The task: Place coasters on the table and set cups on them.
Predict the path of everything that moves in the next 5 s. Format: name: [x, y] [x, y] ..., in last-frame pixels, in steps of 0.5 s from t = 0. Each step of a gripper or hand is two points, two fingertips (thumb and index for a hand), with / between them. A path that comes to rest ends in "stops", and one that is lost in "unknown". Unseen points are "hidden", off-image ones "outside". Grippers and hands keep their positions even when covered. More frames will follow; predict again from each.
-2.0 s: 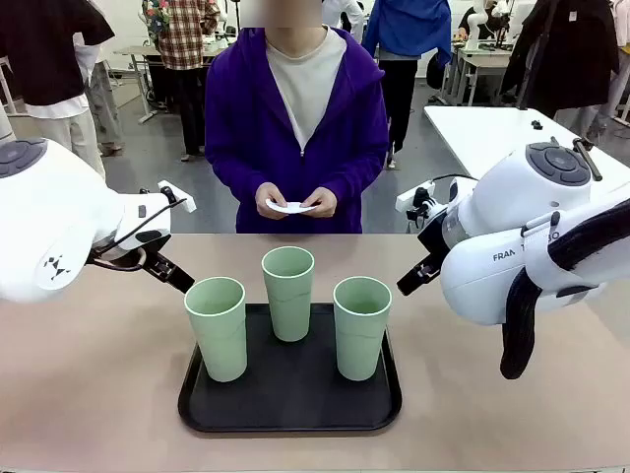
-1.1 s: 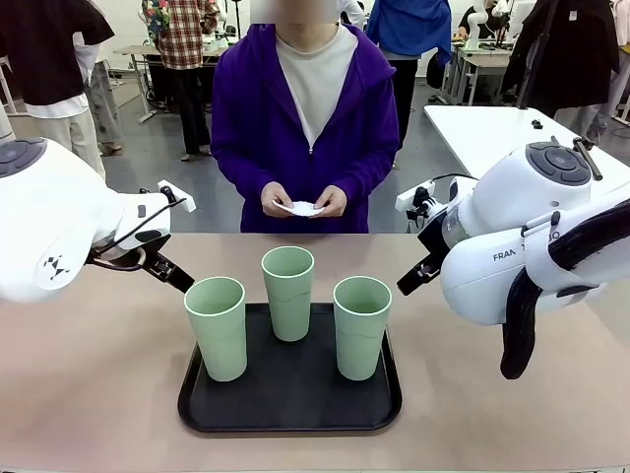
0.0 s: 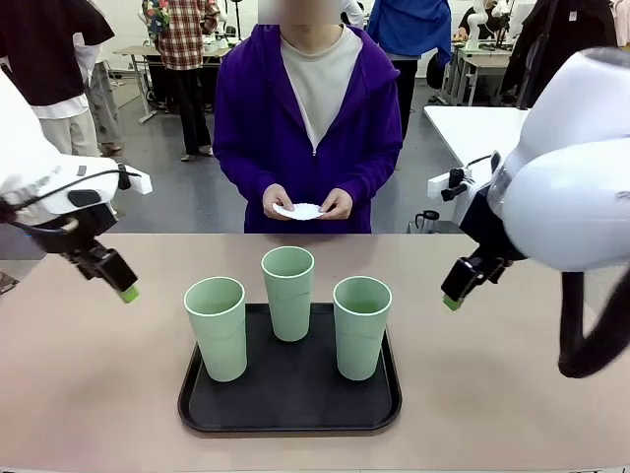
white scalloped coaster: [302, 211] [302, 209] [304, 205] [303, 204] [302, 203] [300, 201] [312, 205] [456, 260] [472, 272] [478, 277] [478, 277]
white scalloped coaster: [296, 212] [295, 210] [297, 206] [296, 205] [295, 204] [293, 202] [289, 205] [297, 201] [295, 200] [296, 198] [289, 199]
hand on the left: [292, 209]/[292, 217] [292, 209]/[292, 217] [292, 203]/[294, 211] [292, 203]/[294, 211] [290, 201]/[293, 210] [288, 200]/[291, 208] [285, 203]/[295, 212] [288, 198]/[299, 206] [288, 197]/[299, 205] [287, 195]/[297, 203] [281, 197]/[289, 204]
hand on the right: [321, 210]/[318, 217] [320, 210]/[317, 217] [318, 201]/[316, 211] [316, 200]/[314, 209] [316, 200]/[311, 209] [315, 199]/[308, 208] [326, 199]/[319, 209] [455, 246]/[466, 243] [460, 248]/[478, 246] [366, 212]/[372, 221] [296, 195]/[294, 205]
robot's left gripper: [130, 295]/[97, 273] [118, 301]/[85, 278] [122, 255]/[100, 255] [75, 230]/[96, 264] [44, 235]/[55, 278] [20, 233]/[27, 278] [26, 232]/[33, 277] stops
robot's right gripper: [487, 279]/[449, 303] [509, 291]/[469, 321] [531, 296]/[497, 286] [538, 284]/[543, 240] [553, 294]/[563, 248] stops

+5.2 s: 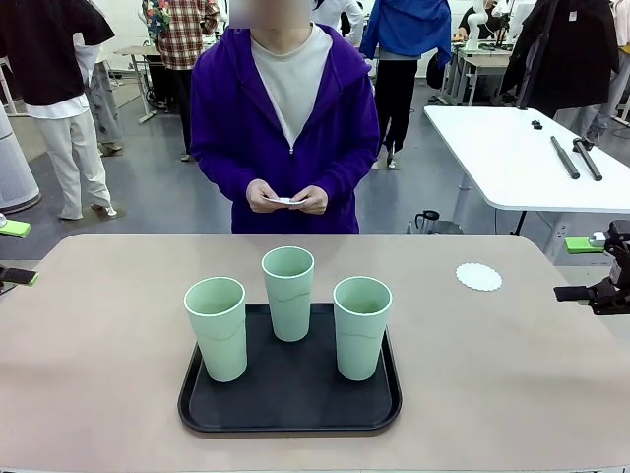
white scalloped coaster: [285, 201] [283, 203] [296, 199] [298, 194] stops
hand on the left: [277, 198]/[285, 206] [277, 200]/[283, 208] [289, 195]/[296, 204] [290, 191]/[298, 200] stops
hand on the right: [292, 200]/[290, 207] [292, 199]/[289, 207] [310, 197]/[304, 204] [312, 194]/[306, 201] [310, 192]/[304, 199] [309, 190]/[303, 198] [308, 188]/[302, 197] [309, 188]/[302, 196] [310, 187]/[303, 196] stops
robot's right gripper: [557, 294]/[565, 248] [557, 294]/[564, 248] [535, 268]/[528, 244] [489, 260]/[480, 270] [470, 268]/[464, 288] [461, 259]/[466, 284] [473, 248]/[485, 275] [473, 269]/[491, 299] [450, 287]/[465, 321] [454, 281]/[470, 315] [430, 299]/[448, 334]

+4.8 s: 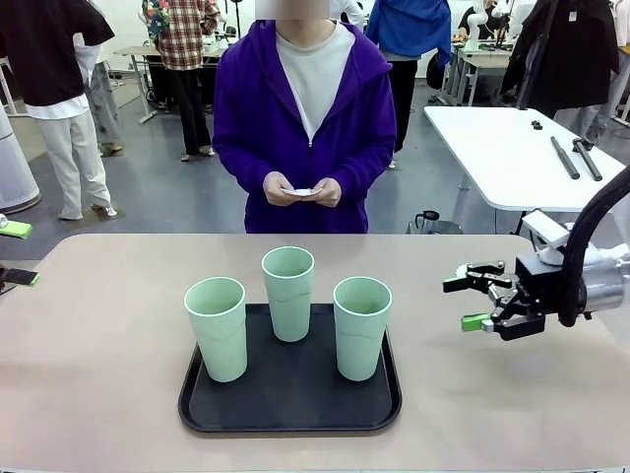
light green cup: [360, 327] [360, 327] [360, 327] [360, 327] [359, 327] [356, 328] [354, 329] [356, 316] [367, 282] [380, 229] [390, 175]
robot's right gripper: [443, 290]/[461, 325] [415, 305]/[432, 339] [391, 303]/[407, 337] [380, 306]/[395, 338] [363, 315]/[381, 348] [355, 318]/[374, 351] [343, 325]/[363, 357] [333, 342]/[339, 353] [339, 320]/[354, 348] [365, 227]/[377, 248] [371, 184]/[381, 203]

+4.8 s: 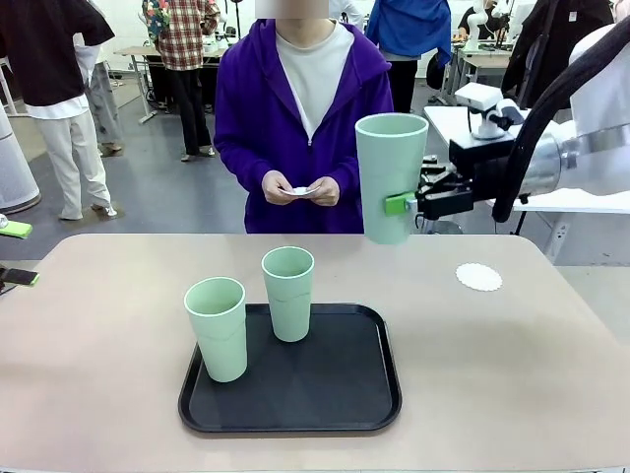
light green cup: [390, 175] [390, 175] [468, 170] [494, 166] [505, 162] [507, 162] [506, 171] [504, 195] [500, 215] [497, 226] [494, 236]
robot's right gripper: [371, 185]/[382, 205] [371, 186]/[382, 206] [446, 177]/[451, 194] [487, 173]/[484, 185] [497, 170]/[489, 178] [497, 170]/[489, 177] [495, 173]/[489, 180] [494, 204]/[492, 213] [489, 218]/[488, 230] [489, 227]/[488, 239] [482, 241]/[482, 254]

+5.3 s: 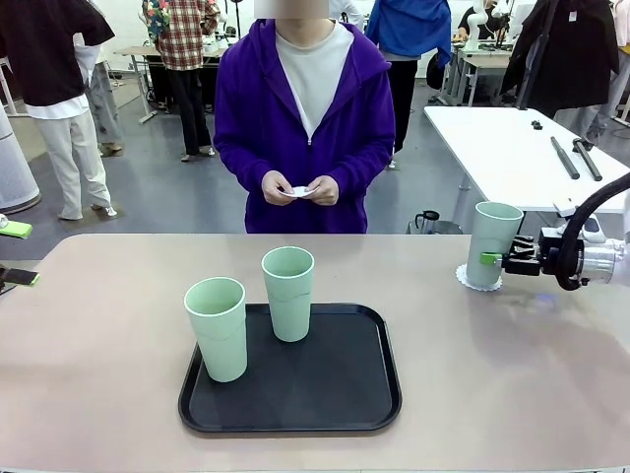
robot's right gripper: [481, 244]/[481, 257] [479, 244]/[479, 257] [478, 245]/[479, 259] [480, 247]/[480, 262] [481, 251]/[480, 267] [485, 264]/[485, 278] [499, 268]/[497, 282] [532, 233]/[521, 250] [560, 199]/[535, 216] [581, 202]/[544, 219] [566, 205]/[529, 219]

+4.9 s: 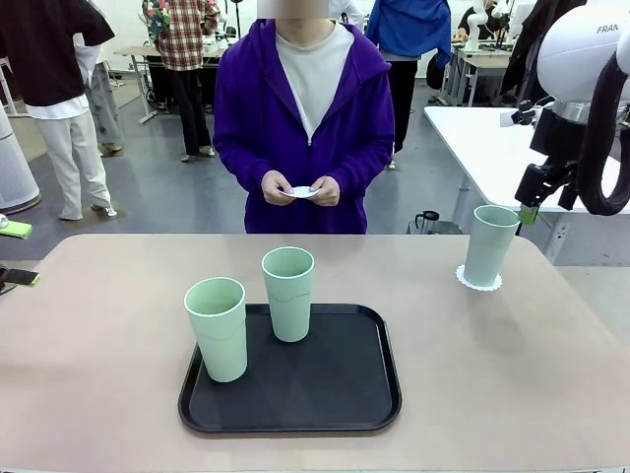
robot's right gripper: [563, 207]/[526, 221] [570, 202]/[532, 216] [569, 202]/[531, 216] [569, 202]/[531, 216] [569, 202]/[531, 216] [607, 230]/[563, 239] [623, 278]/[577, 274] outside outside outside outside

